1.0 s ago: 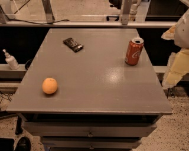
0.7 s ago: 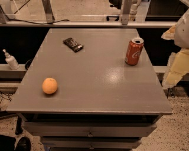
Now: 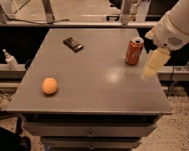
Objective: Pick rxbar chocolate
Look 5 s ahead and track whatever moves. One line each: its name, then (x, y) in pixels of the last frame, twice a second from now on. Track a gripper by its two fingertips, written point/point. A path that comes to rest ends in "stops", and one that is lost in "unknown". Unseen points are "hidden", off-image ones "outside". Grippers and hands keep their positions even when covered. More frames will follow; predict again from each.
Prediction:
robot gripper: (143, 78)/(146, 36) (124, 69)/(131, 33) (119, 64)/(127, 31) (104, 56)/(115, 28) (89, 48)/(103, 26) (75, 44)/(92, 26) (65, 49)/(81, 31) (63, 53)/(78, 35) (63, 55)/(77, 38) (64, 54)/(76, 39) (66, 53)/(74, 42)

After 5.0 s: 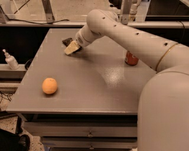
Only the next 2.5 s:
black rxbar chocolate bar: (72, 45) (69, 46) (76, 40) (86, 34) (89, 32) (92, 30)
robot gripper: (66, 53)/(74, 42) (66, 51)/(70, 45) (74, 40)/(77, 36) (83, 28)/(86, 26) (88, 26)/(91, 23) (93, 23)/(95, 20)

